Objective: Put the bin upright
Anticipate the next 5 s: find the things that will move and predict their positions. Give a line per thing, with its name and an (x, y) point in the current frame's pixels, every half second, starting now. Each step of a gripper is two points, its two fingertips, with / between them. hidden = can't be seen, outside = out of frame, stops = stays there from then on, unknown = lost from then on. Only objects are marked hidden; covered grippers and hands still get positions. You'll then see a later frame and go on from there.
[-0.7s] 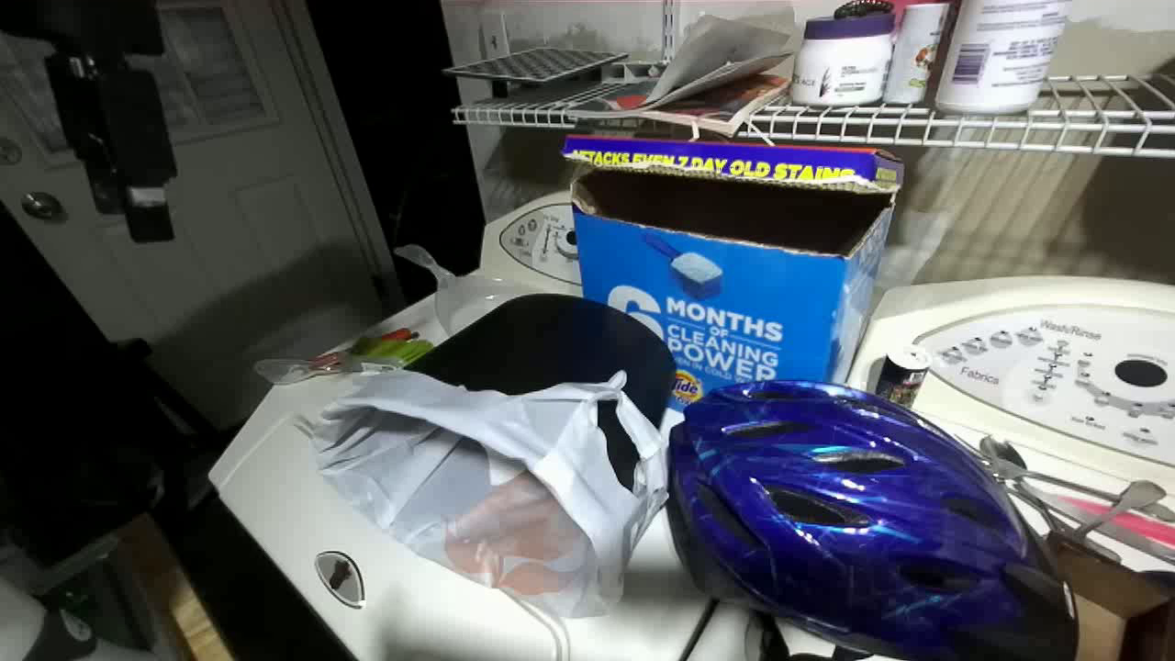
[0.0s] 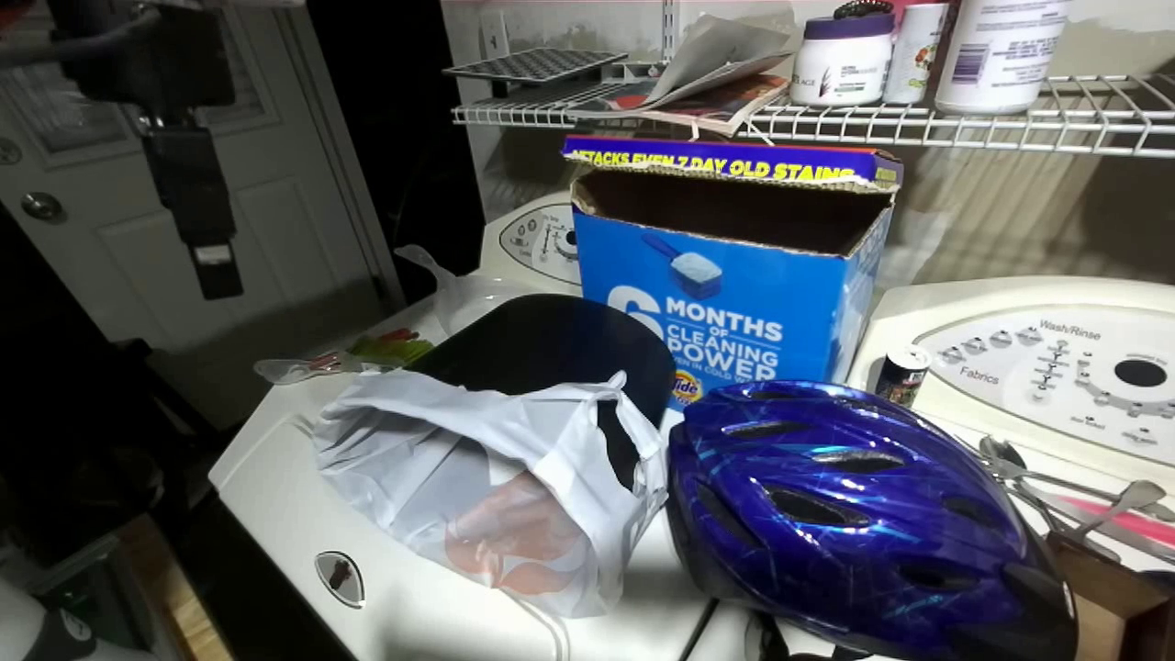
black bin with white plastic liner: (516, 437) (516, 437) (516, 437) (516, 436) (517, 434) (517, 432) (516, 430) (509, 418) (507, 389) (508, 359) (508, 353)
gripper: (224, 293)/(213, 261) (291, 380)/(295, 317) (285, 402)/(295, 329) (336, 442)/(359, 351) (394, 435)/(412, 340) (419, 421)/(435, 350) (432, 390)/(439, 357) (443, 344)/(445, 325) (446, 300)/(446, 290) (460, 277)/(460, 274) (462, 275)/(462, 272)

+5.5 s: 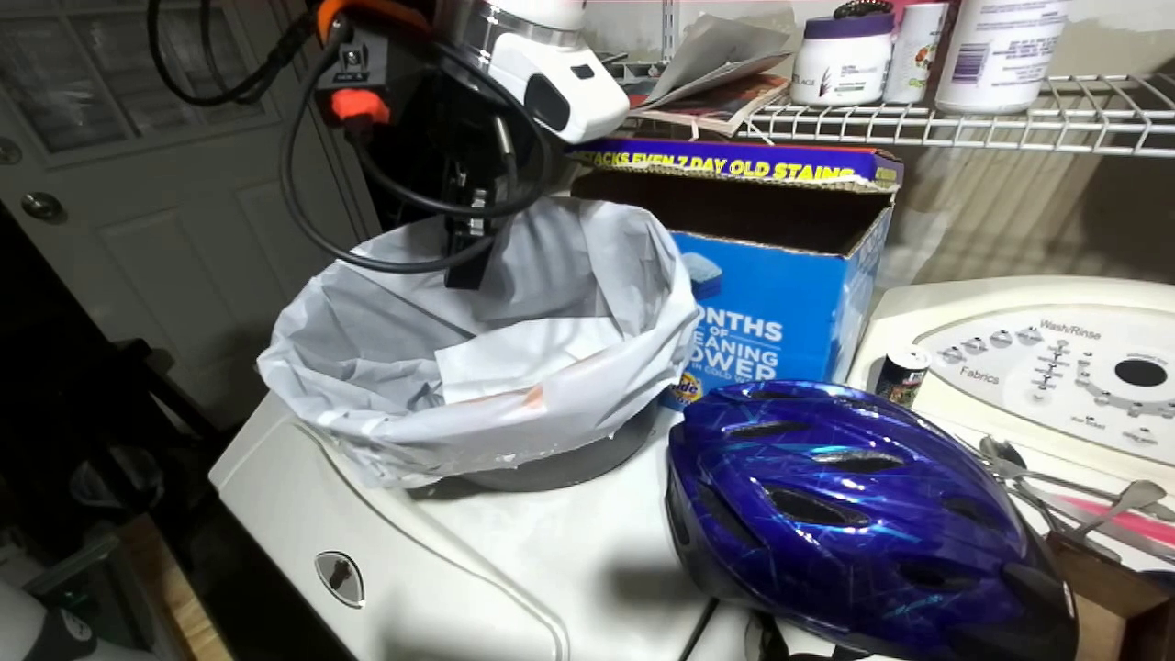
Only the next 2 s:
gripper: (450, 277)/(450, 274) (450, 288)/(450, 263) (463, 277)/(459, 226) (465, 226)/(458, 178) (449, 167)/(443, 134)

